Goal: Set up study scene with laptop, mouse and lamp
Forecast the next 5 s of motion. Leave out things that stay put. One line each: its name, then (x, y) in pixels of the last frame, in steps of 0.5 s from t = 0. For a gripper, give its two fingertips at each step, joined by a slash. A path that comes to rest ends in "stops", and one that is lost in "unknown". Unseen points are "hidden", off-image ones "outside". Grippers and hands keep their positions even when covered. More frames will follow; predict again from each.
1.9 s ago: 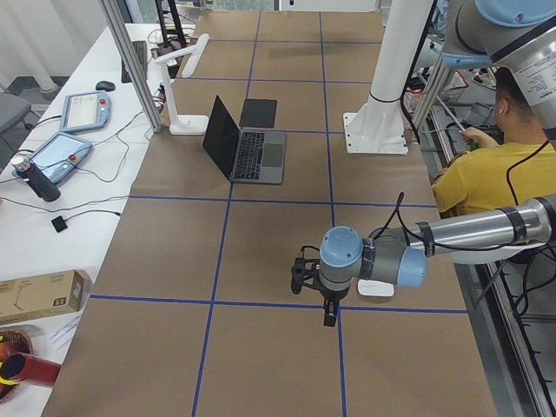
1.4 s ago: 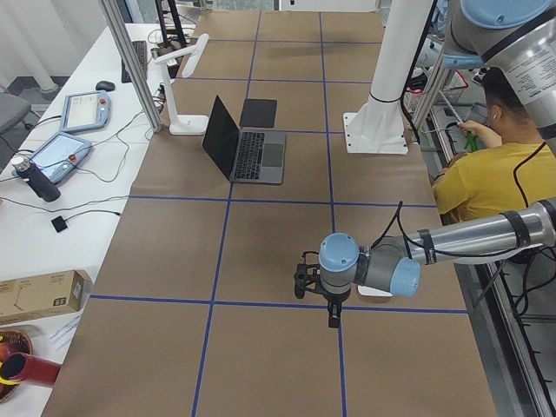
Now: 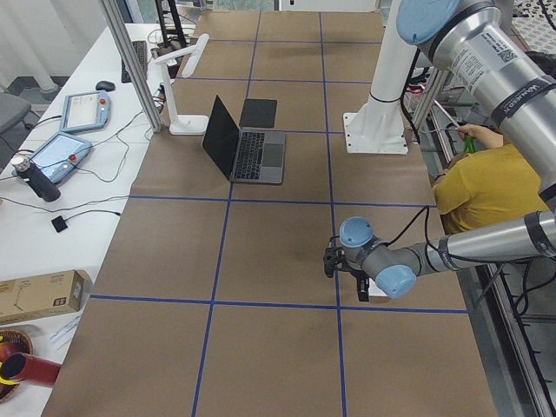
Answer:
white computer mouse: (375, 288) (375, 288) (375, 288) (375, 288) (375, 288) (375, 288) (375, 278) (374, 260) (359, 227) (335, 184) (307, 140)
robot's left gripper: (364, 297)/(364, 271) (369, 298)/(369, 273) (372, 303)/(372, 277) (376, 303)/(376, 278) (379, 302)/(380, 280) (380, 300)/(381, 281) (380, 295)/(381, 279) (381, 272)/(381, 255) (369, 238)/(368, 223) (339, 197)/(339, 183) (310, 145)/(310, 134)

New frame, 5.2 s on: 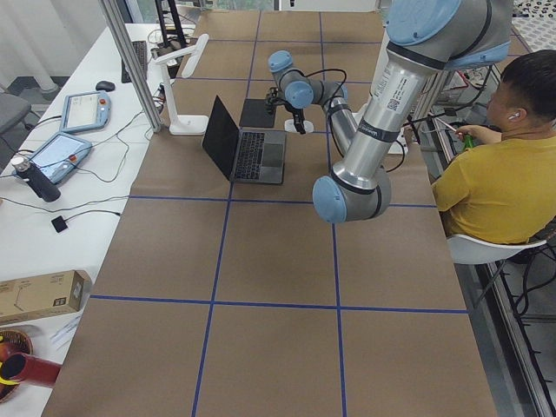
white computer mouse: (299, 126) (276, 108) (268, 108) (261, 111) (254, 114) stops
robot's left gripper: (303, 135)/(303, 124) (280, 114)/(280, 105) (263, 114)/(264, 105) (258, 116)/(259, 107) (261, 112)/(262, 99) (266, 113)/(268, 99) (272, 129)/(277, 113) (259, 172)/(269, 154) (261, 239)/(271, 215) (284, 288)/(294, 259) (299, 310)/(306, 278)

